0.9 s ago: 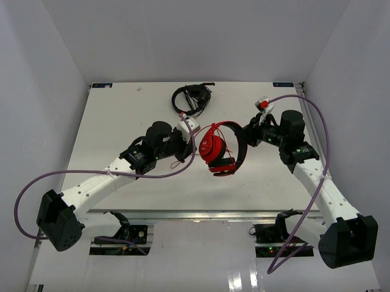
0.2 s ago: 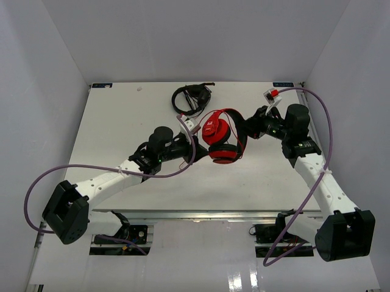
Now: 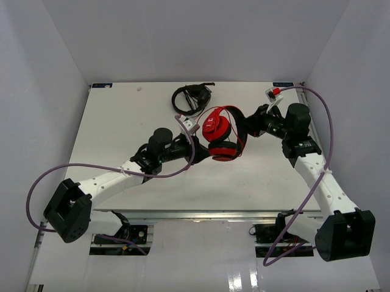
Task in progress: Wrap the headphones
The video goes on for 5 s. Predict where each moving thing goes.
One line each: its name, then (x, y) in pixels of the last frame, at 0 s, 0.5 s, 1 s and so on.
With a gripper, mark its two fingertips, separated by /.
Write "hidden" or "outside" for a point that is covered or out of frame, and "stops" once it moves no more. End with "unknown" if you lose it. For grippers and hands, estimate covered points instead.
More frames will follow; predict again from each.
red headphones with cable: (224, 134) (228, 122) (233, 110) (236, 106) (239, 102) (241, 106) (238, 119) (232, 129) (225, 145) (221, 157) (220, 154)
robot's left gripper: (209, 151)/(211, 153) (210, 154)/(214, 158) (211, 162)/(215, 166) (219, 170)/(219, 170) (238, 173)/(238, 173) (239, 189)/(239, 189) (237, 170)/(237, 170) (223, 141)/(223, 141) (211, 130)/(211, 130) (192, 129)/(193, 130) (195, 148)/(200, 153)
robot's right gripper: (236, 122)/(237, 122) (239, 112)/(241, 112) (244, 106)/(245, 106) (249, 102)/(250, 102) (265, 99)/(267, 100) (266, 107)/(269, 107) (260, 114)/(263, 113) (253, 122)/(256, 121) (241, 131)/(244, 129) (235, 139)/(236, 137) (232, 137)/(233, 136)

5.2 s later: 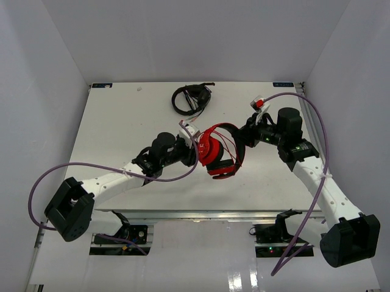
red headphones with cable: (221, 151) (218, 145) (217, 141) (218, 140) (218, 139) (218, 139) (218, 138) (215, 129) (215, 129) (216, 134) (214, 136)
robot's left gripper: (199, 150)/(204, 154) (203, 156)/(208, 160) (190, 148)/(197, 152) (170, 145)/(181, 150) (187, 156)/(195, 167) (196, 152)/(203, 161) (205, 157)/(205, 157) (216, 159)/(216, 159) (215, 164)/(215, 164) (218, 164)/(221, 164) (212, 162)/(220, 165)
robot's right gripper: (231, 134)/(233, 133) (229, 132)/(231, 131) (227, 128)/(229, 126) (228, 126)/(229, 125) (228, 126)/(229, 125) (227, 126)/(229, 125) (227, 126)/(229, 126) (227, 125)/(229, 125) (237, 131)/(240, 132) (236, 134)/(238, 135) (228, 129)/(246, 130)

